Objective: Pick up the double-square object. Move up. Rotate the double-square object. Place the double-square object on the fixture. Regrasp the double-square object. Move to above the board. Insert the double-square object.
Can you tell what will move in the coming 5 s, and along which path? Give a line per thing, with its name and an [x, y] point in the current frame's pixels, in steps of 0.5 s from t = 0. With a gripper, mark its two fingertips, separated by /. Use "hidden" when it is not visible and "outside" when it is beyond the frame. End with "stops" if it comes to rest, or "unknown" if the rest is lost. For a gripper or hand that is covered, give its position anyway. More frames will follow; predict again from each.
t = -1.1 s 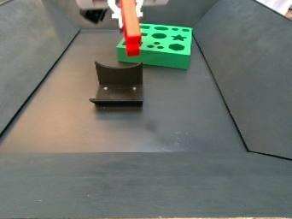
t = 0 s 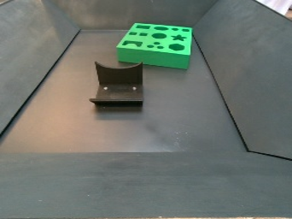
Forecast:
red double-square peg: hidden hidden hidden hidden hidden [150, 0] [150, 0] [149, 0] [148, 1] [145, 4] [142, 8]
gripper: outside outside outside outside outside outside outside outside outside outside [146, 2]/[145, 5]

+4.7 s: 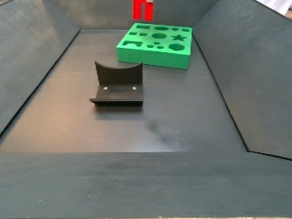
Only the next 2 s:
red double-square peg: [143, 5] [141, 11] [139, 17] [138, 19] [136, 25]
gripper: outside/[149, 0] [144, 6]/[142, 9] [145, 14]/[143, 17] [146, 15]/[144, 18] [143, 23]/[140, 26]

